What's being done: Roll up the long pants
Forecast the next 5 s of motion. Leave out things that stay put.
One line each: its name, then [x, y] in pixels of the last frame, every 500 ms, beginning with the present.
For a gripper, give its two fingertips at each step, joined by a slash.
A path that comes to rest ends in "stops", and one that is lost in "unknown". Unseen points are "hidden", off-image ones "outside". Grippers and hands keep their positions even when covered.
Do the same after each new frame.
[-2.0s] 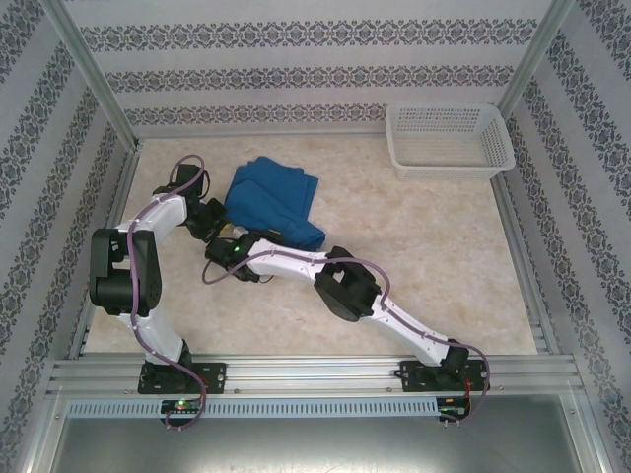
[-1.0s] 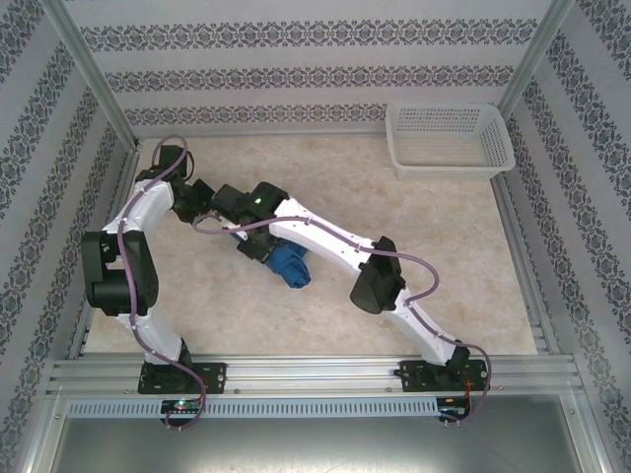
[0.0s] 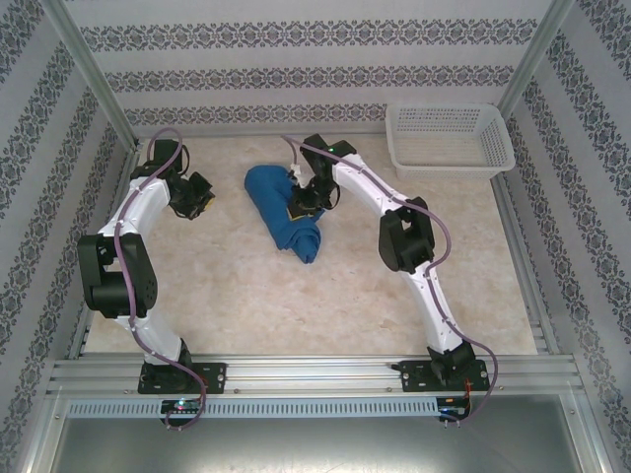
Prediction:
blue long pants: [285, 211] [290, 206] [293, 203] [293, 203] [294, 203] [295, 205] [296, 206] [297, 208] [298, 210] [299, 211] [302, 195]
robot's left gripper: [211, 201]/[211, 201] [255, 188]/[255, 188] [291, 159]/[291, 159] [299, 168]/[299, 168] [300, 167]/[300, 167] [299, 168]/[299, 168] [298, 170]/[298, 170] [300, 171]/[300, 171] [303, 173]/[303, 173] [274, 122]/[274, 122] [269, 149]/[269, 149]
robot's right gripper: [295, 218]/[298, 218] [304, 211]/[307, 211] [305, 212]/[308, 213] [307, 212]/[311, 213] [293, 200]/[323, 190] [293, 194]/[321, 181] [297, 195]/[323, 190] [299, 198]/[317, 199] [305, 202]/[307, 203] [307, 206]/[311, 207] [307, 185]/[311, 186]

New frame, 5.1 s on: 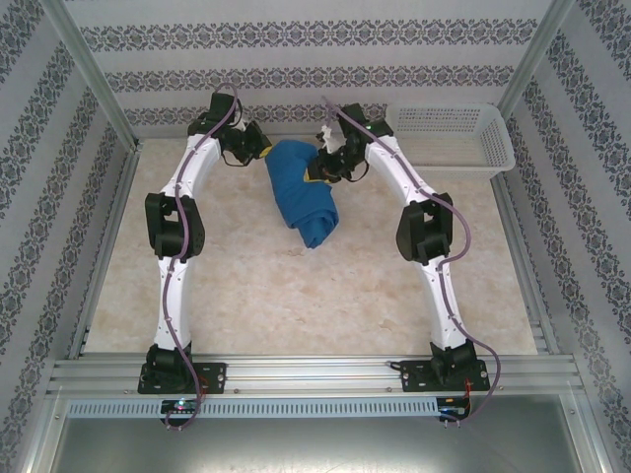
blue long pants: [303, 189] [317, 169] [317, 150] [356, 115] [402, 112] [439, 118] [463, 114] [465, 116] [457, 121] [449, 127] [452, 130]
robot's right gripper: [310, 179]/[314, 180] [325, 160]/[328, 162] [323, 150]/[327, 152] [364, 100]/[367, 104] [416, 105]/[419, 109] [447, 106]/[448, 109] [483, 102]/[484, 104] [468, 114]/[468, 116] [456, 112]/[456, 114] [463, 114]/[464, 116] [465, 116]/[467, 124]

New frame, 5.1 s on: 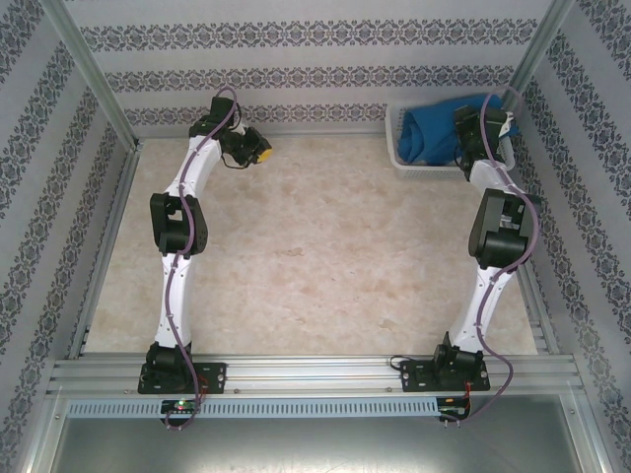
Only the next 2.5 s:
robot's left gripper: [267, 154]/[269, 152] [254, 161]/[273, 139] [163, 148]/[201, 141] [173, 210]/[207, 206] [181, 212]/[215, 211] [192, 228]/[225, 229]
robot's right gripper: [464, 113]/[468, 127] [456, 112]/[475, 132] [443, 155]/[474, 168] [414, 215]/[449, 218] [418, 207]/[453, 212] [419, 207]/[454, 212]

